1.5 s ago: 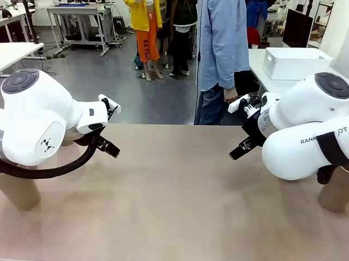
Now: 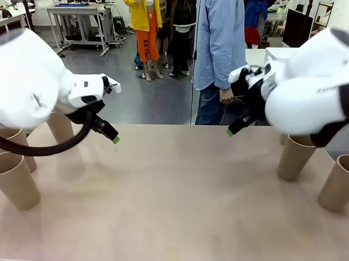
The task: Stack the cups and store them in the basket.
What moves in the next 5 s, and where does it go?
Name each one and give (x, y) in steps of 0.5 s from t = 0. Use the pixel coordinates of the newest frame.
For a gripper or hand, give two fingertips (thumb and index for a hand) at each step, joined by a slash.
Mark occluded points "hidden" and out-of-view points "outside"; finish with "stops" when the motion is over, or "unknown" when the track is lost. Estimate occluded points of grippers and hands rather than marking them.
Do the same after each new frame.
hand on the left: (232, 101)/(228, 102) (234, 100)/(230, 102) (236, 100)/(232, 101) (237, 99)/(233, 101) (235, 99)/(231, 101) (234, 98)/(230, 100) (225, 97)/(221, 99) (203, 102)/(199, 103) (178, 111)/(173, 113) (159, 118)/(153, 119) (158, 121)/(153, 121)
hand on the right: outside outside outside outside outside outside outside (229, 88)/(231, 89) (225, 99)/(227, 100) (219, 107)/(221, 108) (219, 114)/(222, 114)
robot's left gripper: (116, 142)/(99, 131) (76, 131)/(73, 118) (22, 135)/(37, 119) (19, 143)/(35, 123) (18, 141)/(32, 121) stops
robot's right gripper: (246, 123)/(228, 135) (282, 109)/(273, 123) (323, 109)/(323, 125) (325, 114)/(326, 128) (326, 115)/(326, 129) (327, 117)/(328, 132) stops

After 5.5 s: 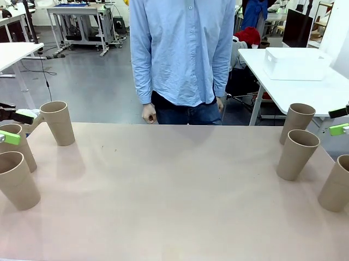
hand on the left: (155, 120)/(151, 121) (162, 122)/(157, 123) (162, 121)/(157, 121) (162, 120)/(157, 120) (161, 119)/(156, 119) (161, 120)/(156, 119) (162, 118)/(157, 118) stops
hand on the right: (219, 111)/(221, 111) (220, 115)/(222, 116) stops
robot's left gripper: (19, 140)/(32, 121) (19, 140)/(32, 121) (19, 140)/(32, 120) outside/(2, 91) outside outside outside outside outside outside outside
robot's right gripper: (328, 117)/(328, 131) (328, 117)/(328, 131) (328, 117)/(329, 131) outside outside outside outside outside outside outside outside

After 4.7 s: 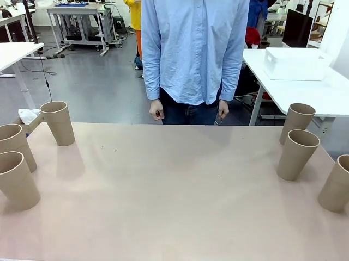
robot's left gripper: outside outside outside/(1, 137) outside/(3, 137) outside/(7, 137) outside/(9, 138) outside/(11, 139) outside/(15, 139) outside/(17, 143) (0, 160)/(19, 144) (6, 161)/(24, 145)
robot's right gripper: outside outside outside outside (344, 167)/outside (335, 166)/outside (335, 167)/outside (335, 167)/outside (334, 169)/outside (334, 171)/outside (329, 172)/outside

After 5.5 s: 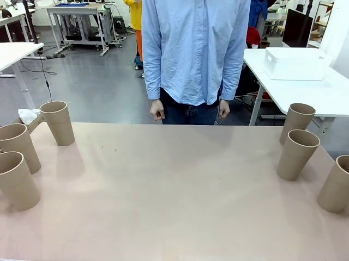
robot's left gripper: (9, 162)/(27, 146) (10, 163)/(28, 147) (13, 163)/(31, 148) (15, 163)/(32, 146) (23, 162)/(39, 146) (23, 163)/(39, 147) (23, 163)/(39, 147) (23, 163)/(39, 147) (23, 163)/(39, 147) (25, 163)/(40, 147) (31, 159)/(40, 151)
robot's right gripper: (330, 178)/outside (327, 178)/outside (324, 179)/outside (324, 180)/outside (324, 180)/outside (324, 181)/outside (324, 181)/outside (325, 180)/outside (324, 181)/outside (324, 182)/outside (328, 186)/(343, 194)

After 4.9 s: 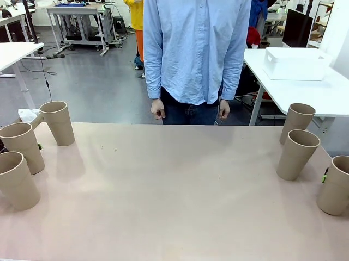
beige cup: (23, 148) (23, 147) (17, 142) (7, 127) (11, 125) (16, 123) (26, 114) (44, 114) (64, 120) (74, 123) (70, 124)
beige cup: (338, 185) (338, 185) (339, 176) (342, 151) (333, 148) (333, 143) (333, 129) (315, 120) (285, 117) (266, 122) (269, 122)
robot's left gripper: (29, 160)/(40, 149) (26, 161)/(40, 147) (20, 157)/(34, 142) (5, 142)/(22, 126) (11, 142)/(28, 124) (13, 143)/(30, 126) (34, 132)/(51, 113) (47, 142)/(65, 122) (75, 145)/(90, 126) (81, 141)/(95, 123) (76, 143)/(90, 125)
robot's right gripper: (326, 184)/(347, 196) (324, 182)/outside (325, 172)/outside (329, 143)/outside (317, 143)/(336, 159) (319, 142)/(337, 157) (320, 126)/(338, 143) (304, 108)/(320, 123) (268, 108)/(280, 121) (251, 122)/(260, 134) (252, 124)/(261, 136)

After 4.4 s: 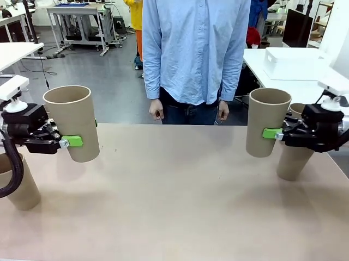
beige cup: (74, 123) (71, 124) (68, 125) stops
beige cup: (59, 123) hidden hidden hidden hidden hidden hidden hidden hidden (48, 69) (50, 40)
beige cup: (296, 124) (296, 124) (296, 124) (296, 124) (296, 124) (296, 124) (296, 124) (300, 110) (306, 93) (311, 76) (298, 52)
hand on the left: (163, 118)/(158, 118) (164, 118)/(159, 118) (165, 118)/(160, 119) (164, 118)/(159, 119) (164, 119)/(159, 120) (161, 120)/(156, 120) (127, 110)/(121, 111) (103, 93)/(89, 90) (83, 75)/(59, 66) (64, 58)/(29, 42) (71, 29)/(25, 14)
hand on the right: (219, 118)/(222, 119) (220, 118)/(223, 119) (220, 119)/(224, 120) (220, 119)/(224, 120) (220, 119)/(224, 120) (221, 120)/(225, 121) (251, 101)/(263, 100) (270, 85)/(290, 85) (285, 71)/(313, 72) (299, 58)/(335, 59) (281, 29)/(327, 32)
robot's left gripper: (82, 141)/(96, 123) (77, 142)/(91, 124) (76, 143)/(90, 125) stops

